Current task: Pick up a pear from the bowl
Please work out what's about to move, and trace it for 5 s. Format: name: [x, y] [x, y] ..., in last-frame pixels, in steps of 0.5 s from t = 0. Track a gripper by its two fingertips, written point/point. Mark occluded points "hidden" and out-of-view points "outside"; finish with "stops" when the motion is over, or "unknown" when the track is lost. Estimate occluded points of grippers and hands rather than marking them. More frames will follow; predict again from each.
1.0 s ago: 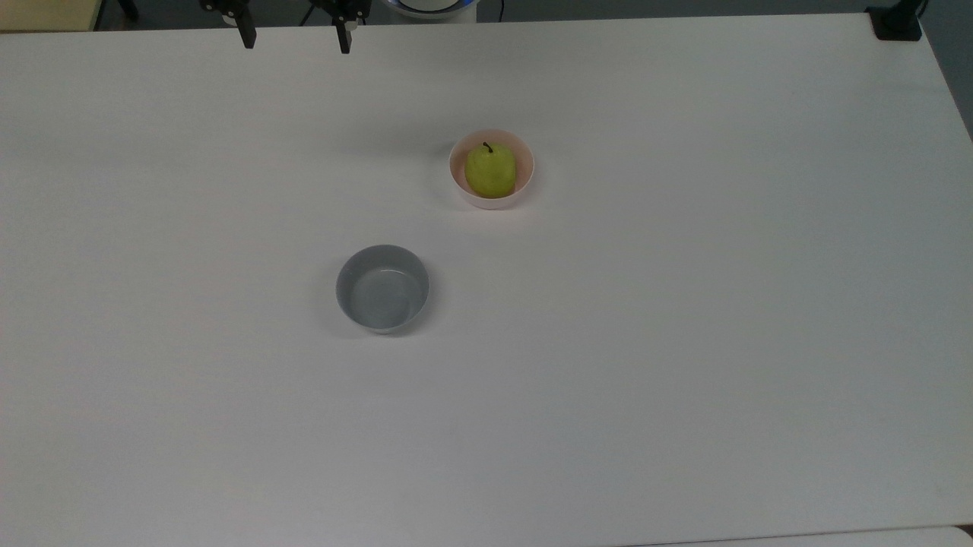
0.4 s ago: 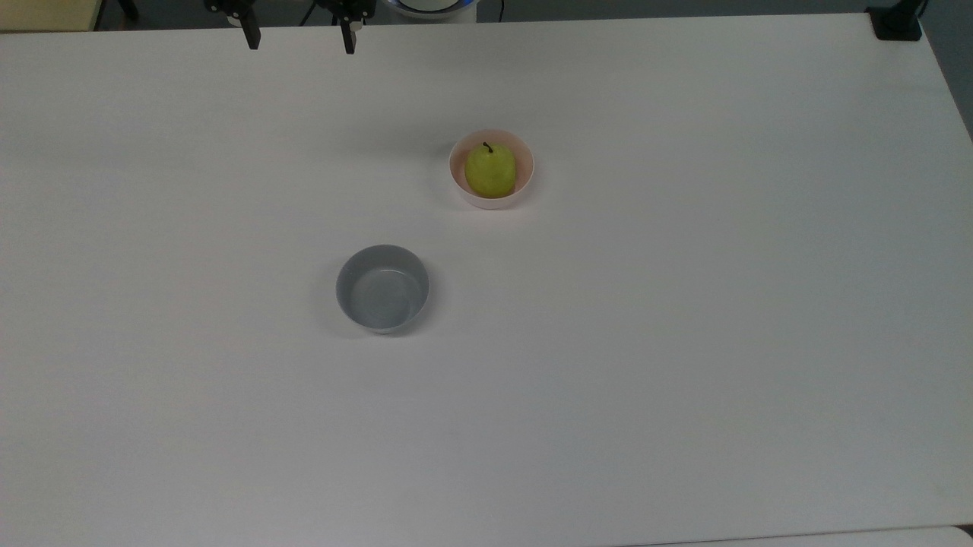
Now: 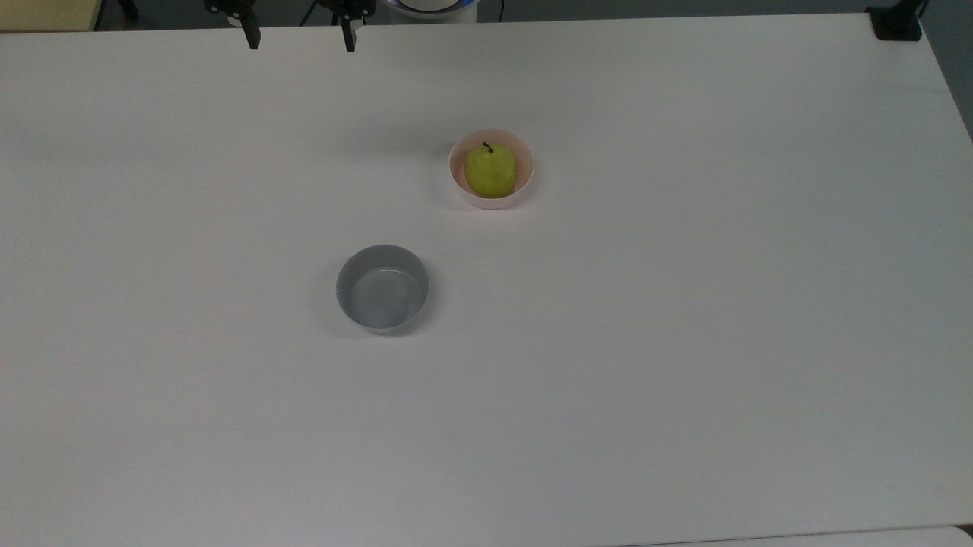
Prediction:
green pear: [491, 170] [491, 170] [491, 170] [491, 170] [491, 170] [494, 172] [494, 172] [493, 165] [461, 140] [380, 114] [262, 107]
gripper: [260, 38]/[347, 40] [317, 31]/[393, 7] [405, 86]/[470, 62] [452, 142]/[513, 123] [458, 170]/[517, 150] [473, 177]/[515, 161] [474, 177]/[514, 162] [473, 171]/[514, 156] [446, 142]/[491, 130] [355, 112]/[403, 105] [232, 104]/[281, 100]

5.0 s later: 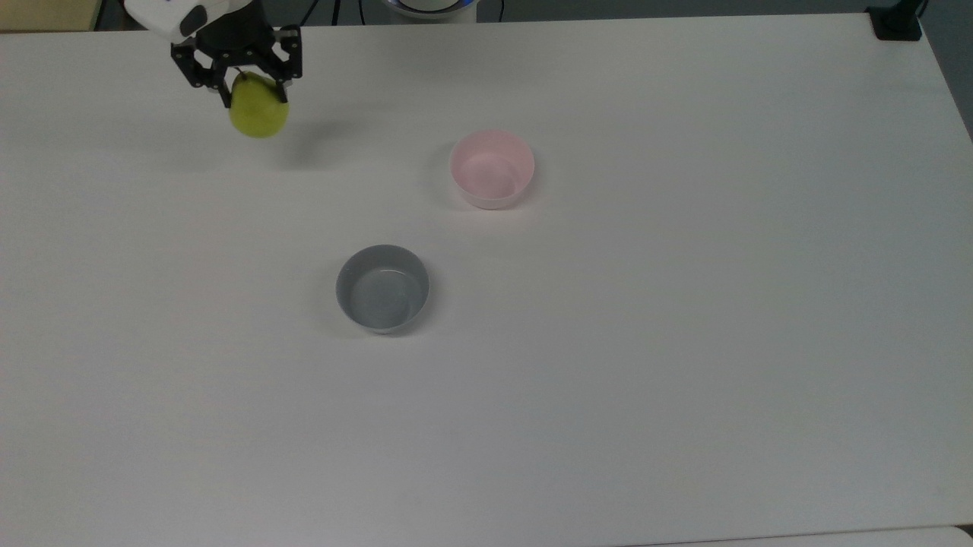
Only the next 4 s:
green pear: [257, 106] [219, 139] [208, 149] stops
gripper: [230, 105]/[279, 101] [192, 136]/[239, 133] [180, 149]/[225, 146] [171, 147]/[232, 143] [139, 126]/[208, 130] [141, 35]/[218, 51] outside [264, 29]/[350, 30] [284, 41]/[369, 36]

